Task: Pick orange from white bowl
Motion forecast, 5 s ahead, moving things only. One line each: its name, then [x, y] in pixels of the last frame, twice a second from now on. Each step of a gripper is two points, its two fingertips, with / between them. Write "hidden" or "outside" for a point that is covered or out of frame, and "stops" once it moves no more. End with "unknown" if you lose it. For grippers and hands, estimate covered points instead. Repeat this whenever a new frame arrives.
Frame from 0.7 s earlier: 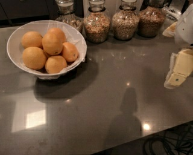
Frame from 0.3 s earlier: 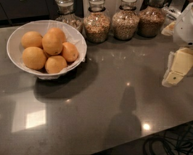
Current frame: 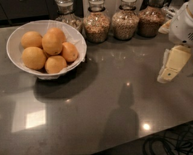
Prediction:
robot gripper: [160, 81]/[159, 31] [142, 71]/[142, 24] [131, 64]/[130, 19] [118, 59]/[116, 16] [96, 54]/[96, 10] [80, 49]/[79, 6] [75, 48]/[73, 5] [71, 51]/[70, 10] [68, 53]/[67, 16] [65, 54]/[64, 20] [62, 52]/[60, 21]

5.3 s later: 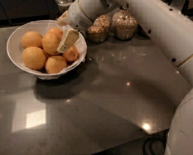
orange: [52, 44] [52, 44] [52, 44] [52, 44] [52, 44] [52, 44] [52, 43] [52, 43] [51, 44] [53, 41] [58, 35]
robot gripper: [59, 51]/[57, 22] [57, 51]/[54, 23] [56, 52]/[53, 25] [55, 52]/[52, 27] [55, 53]/[52, 30] [53, 54]/[50, 31] [52, 53]/[49, 32] [51, 54]/[49, 33] [50, 54]/[49, 33] [52, 52]/[50, 31] [57, 47]/[55, 23]

